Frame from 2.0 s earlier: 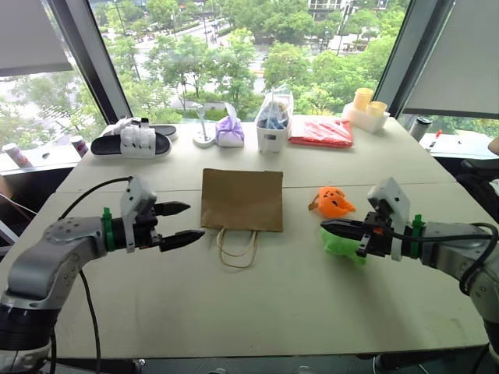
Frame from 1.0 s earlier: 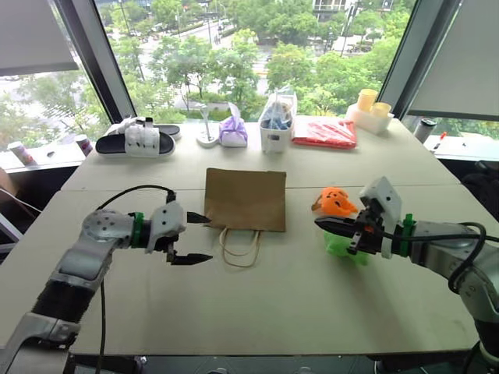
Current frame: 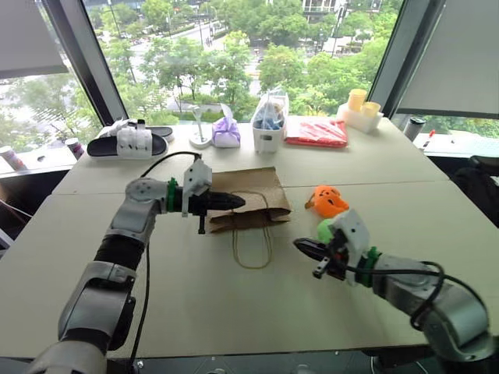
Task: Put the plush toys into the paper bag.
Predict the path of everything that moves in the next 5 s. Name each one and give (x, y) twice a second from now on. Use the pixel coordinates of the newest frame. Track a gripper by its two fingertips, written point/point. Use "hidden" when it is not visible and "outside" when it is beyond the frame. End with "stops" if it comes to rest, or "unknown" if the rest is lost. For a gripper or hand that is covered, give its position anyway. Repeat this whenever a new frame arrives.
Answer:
brown paper bag: (246, 201) (248, 206) (245, 207) (247, 207) (250, 207) (250, 207) (250, 207) (250, 207) (244, 211) (243, 214) (242, 215)
green plush toy: (341, 238) (341, 238) (341, 238) (341, 238) (341, 238) (342, 236) (337, 221) (266, 221) (252, 221) (245, 220) (243, 221)
left gripper: (245, 201)/(245, 203) (250, 178)/(250, 181) (248, 157)/(248, 160) (251, 164)/(251, 167) (255, 172)/(255, 175) (257, 174)/(257, 176) (255, 175)/(255, 177) (257, 173)/(257, 175) (258, 173)/(258, 175) (256, 175)/(256, 177) (254, 176)/(254, 178)
right gripper: (294, 241)/(294, 243) (259, 226)/(260, 229) (257, 226)/(262, 226) (282, 234)/(297, 226) (308, 241)/(332, 225) (323, 242)/(340, 228) (326, 224)/(334, 216) (257, 227)/(263, 218) (245, 226)/(253, 216) (246, 220)/(258, 203) (274, 211)/(284, 199)

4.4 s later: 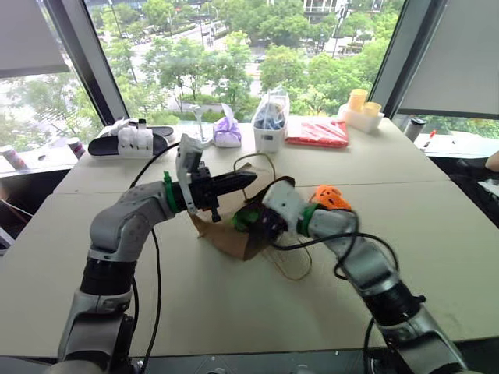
brown paper bag: (243, 213) (242, 214) (241, 215) (241, 215) (241, 215) (233, 218) (233, 220) (236, 220) (238, 219) (254, 203) (265, 198)
green plush toy: (245, 220) (243, 221) (242, 222) (242, 221) (244, 220) (242, 224) (243, 226) (245, 226) (247, 225) (250, 208) hidden
orange plush toy: (327, 201) (326, 200) (324, 199) (313, 206) (277, 213) (259, 208) (254, 208) (253, 209) (255, 209) (269, 193) hidden
left gripper: (257, 175)/(257, 177) (254, 176)/(254, 178) (252, 177)/(252, 179) (253, 175)/(253, 177) (257, 173)/(257, 175) (260, 179)/(260, 182) (257, 177)/(257, 179) (255, 173)/(255, 176) (254, 173)/(254, 175) (247, 156)/(247, 158) (247, 150)/(247, 152)
right gripper: (241, 221)/(253, 204) (269, 213)/(279, 200) (297, 204)/(305, 196) (301, 206)/(308, 200) (264, 211)/(270, 204) (247, 213)/(259, 198) (274, 224)/(292, 205) (293, 242)/(315, 223) (294, 235)/(300, 230) (298, 188)/(300, 186) (294, 172)/(296, 169)

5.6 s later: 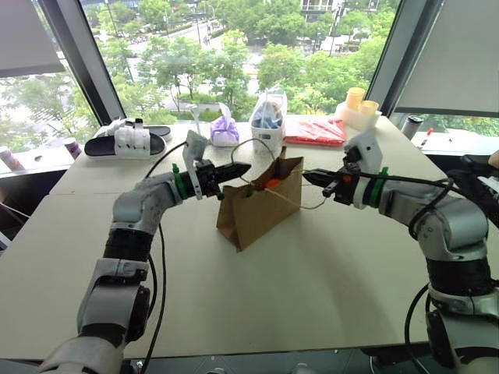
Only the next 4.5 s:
brown paper bag: (260, 201) (264, 200) (265, 199) (264, 199) (265, 200) (267, 199) (272, 199) (274, 207) (274, 216) (274, 221)
left gripper: (251, 164)/(251, 167) (228, 160)/(240, 168) (220, 180)/(234, 194) (224, 198)/(238, 215) (240, 198)/(254, 220) (244, 196)/(260, 210) (253, 202)/(255, 204) (241, 201)/(244, 210) (229, 207)/(233, 224) (211, 213)/(214, 236)
right gripper: (302, 175)/(303, 172) (293, 162)/(316, 150) (283, 190)/(294, 183) (274, 215)/(275, 212) (260, 210)/(262, 207) (267, 210)/(268, 208) (316, 210)/(317, 208) (345, 209)/(346, 206) (359, 211)/(360, 209) (363, 216)/(365, 213)

